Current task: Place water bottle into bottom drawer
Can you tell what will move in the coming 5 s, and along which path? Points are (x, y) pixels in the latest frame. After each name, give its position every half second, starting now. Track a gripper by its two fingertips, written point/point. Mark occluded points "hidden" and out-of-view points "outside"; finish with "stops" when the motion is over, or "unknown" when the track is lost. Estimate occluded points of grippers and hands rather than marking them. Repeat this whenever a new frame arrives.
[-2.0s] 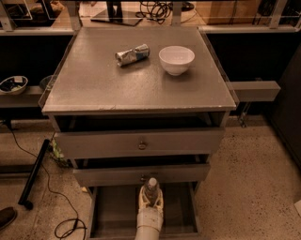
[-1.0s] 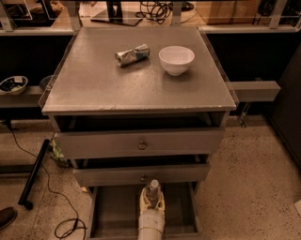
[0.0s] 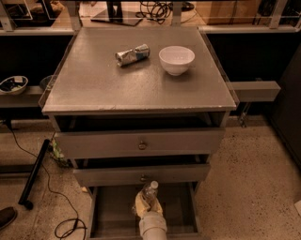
clear plastic water bottle: (145, 199) (143, 200) (142, 201) (141, 203) (139, 205) (140, 205) (142, 203) (144, 203) (147, 205) (149, 207) (150, 207)
robot gripper with yellow fingers: (140, 193)/(153, 200) (139, 193)/(152, 202) (139, 194)/(150, 203) (137, 197)/(148, 206) (136, 199)/(146, 209) (137, 199)/(146, 209) (138, 198)/(147, 208) (141, 197)/(149, 207) (145, 199)/(151, 210) (147, 200)/(153, 210) (148, 200)/(154, 210)

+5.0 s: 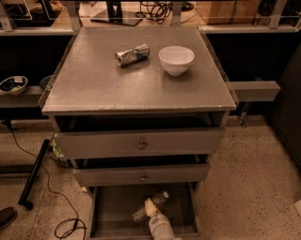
clear plastic water bottle: (150, 207) (151, 206) (153, 207) (153, 207) (153, 209) (152, 214) (151, 215) (151, 214) (149, 214) (147, 214) (145, 215)
robot gripper with yellow fingers: (148, 200)/(154, 210) (150, 200)/(155, 210) (151, 200)/(156, 210) (152, 200)/(156, 210) (152, 202)/(157, 212) (151, 206)/(156, 216) (151, 208)/(155, 218) (150, 207)/(155, 217) (149, 207)/(153, 217) (147, 207)/(151, 217) (145, 207)/(149, 217)

